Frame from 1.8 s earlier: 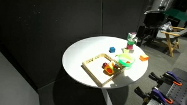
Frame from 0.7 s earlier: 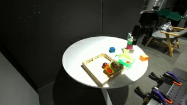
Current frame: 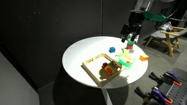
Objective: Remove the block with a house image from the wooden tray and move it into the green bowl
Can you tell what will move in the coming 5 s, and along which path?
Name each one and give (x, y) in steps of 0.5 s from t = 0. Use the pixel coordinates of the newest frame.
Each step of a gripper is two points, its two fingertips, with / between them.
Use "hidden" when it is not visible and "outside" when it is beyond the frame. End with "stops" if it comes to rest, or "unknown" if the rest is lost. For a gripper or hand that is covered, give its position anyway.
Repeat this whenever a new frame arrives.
gripper: (132, 41)/(123, 42) (125, 44)/(117, 46) (123, 48)/(116, 51) (121, 51)/(115, 56) (121, 52)/(115, 56) (120, 52)/(113, 57) (118, 54)/(112, 59) (118, 57)/(112, 62) (117, 58)/(112, 64) (116, 60)/(111, 66) (117, 60)/(112, 66)

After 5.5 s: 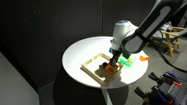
colorful picture block: (112, 67) (111, 67) (111, 66) (112, 63) (112, 58) (117, 54) (122, 51) (126, 48) (130, 47) (130, 47) (130, 48)
gripper: (116, 61)/(113, 66) (115, 63)/(114, 64) (114, 63)/(114, 63) (115, 59)/(115, 59) (115, 53)/(115, 54) (120, 49)/(119, 49) (124, 46)/(124, 46) (129, 44)/(129, 44) (132, 42)/(132, 42) (134, 42)/(134, 42) (132, 44)/(132, 44)

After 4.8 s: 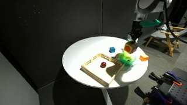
colorful picture block: (131, 47) (130, 50) (129, 54) (127, 56) stops
gripper: (133, 43)/(133, 43) (132, 46)/(131, 46) (132, 49)/(131, 49) (133, 49)/(130, 49) (135, 46)/(127, 48) (134, 43)/(126, 45) (133, 41)/(126, 43) (134, 39)/(128, 42) (137, 39)/(132, 42) (140, 38)/(133, 42) (141, 38)/(134, 41)

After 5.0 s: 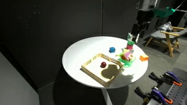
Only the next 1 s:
gripper: (141, 38)/(134, 41) (144, 37)/(137, 41) (146, 38)/(138, 42)

